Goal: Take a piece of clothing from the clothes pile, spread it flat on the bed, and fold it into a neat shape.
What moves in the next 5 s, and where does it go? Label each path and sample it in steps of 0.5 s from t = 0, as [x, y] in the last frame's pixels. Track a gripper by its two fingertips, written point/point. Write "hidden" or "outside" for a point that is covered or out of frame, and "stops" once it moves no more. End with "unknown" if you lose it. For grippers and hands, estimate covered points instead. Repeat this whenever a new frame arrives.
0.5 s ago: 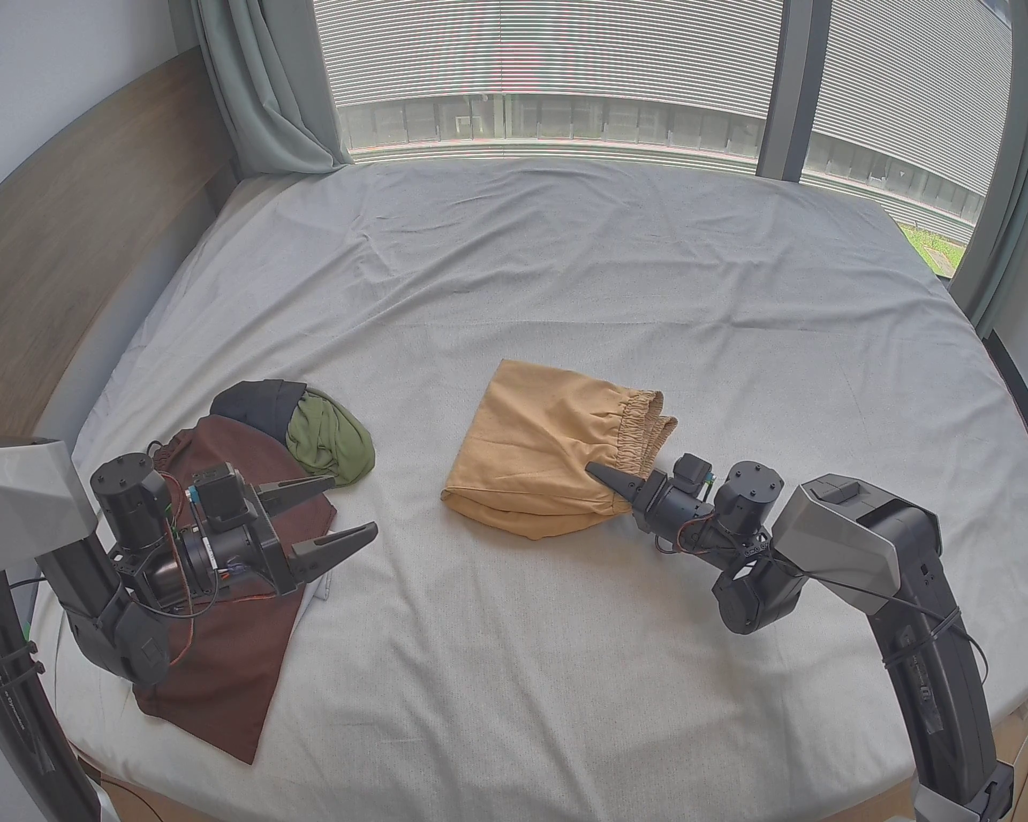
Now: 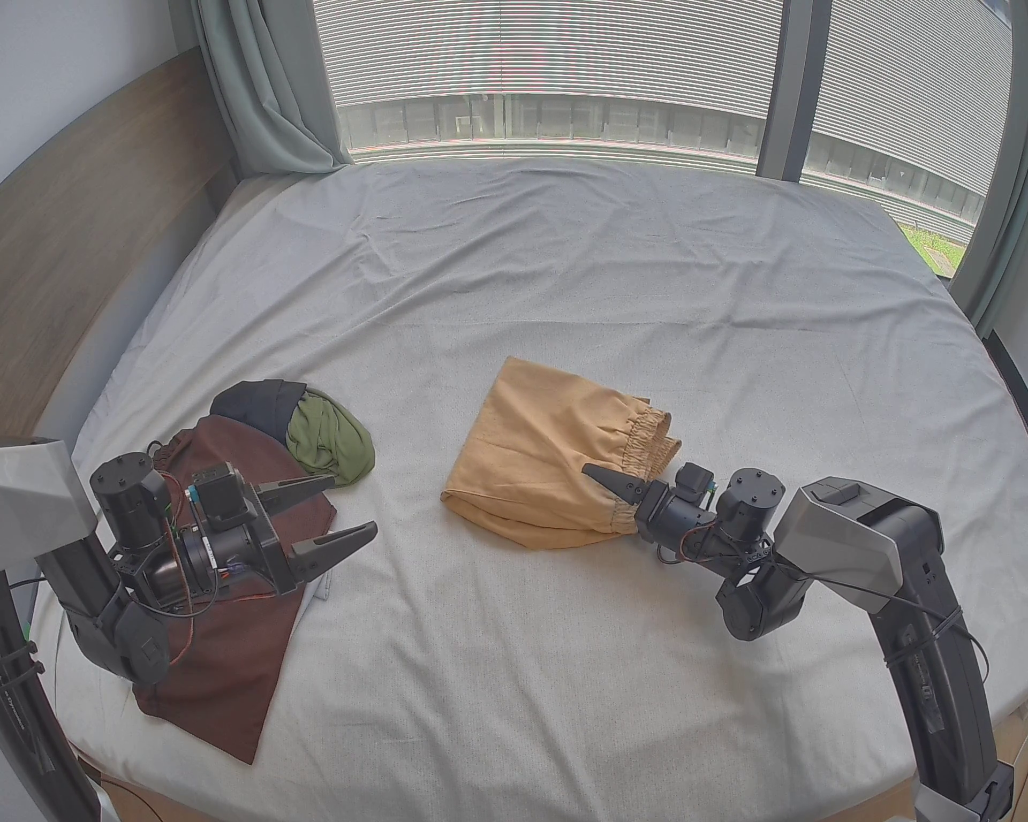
robot's left gripper: [334, 483]/[373, 529] [330, 475]/[370, 521] [328, 471]/[368, 518] [329, 472]/[369, 518] [329, 473]/[369, 519] [332, 478]/[372, 524] [345, 482]/[385, 533] [388, 532]/[425, 627] [406, 627]/[433, 783] [311, 649]/outside [157, 691]/outside
robot's right gripper: [587, 466]/[601, 490] [600, 531]/[625, 549] [613, 480]/[635, 501] [617, 424]/[634, 448] [594, 417]/[612, 437] [600, 456]/[619, 473] [626, 435]/[650, 449] [701, 559]/[742, 520] [838, 556]/[876, 500] [939, 635]/[971, 553] [952, 723]/[992, 634]

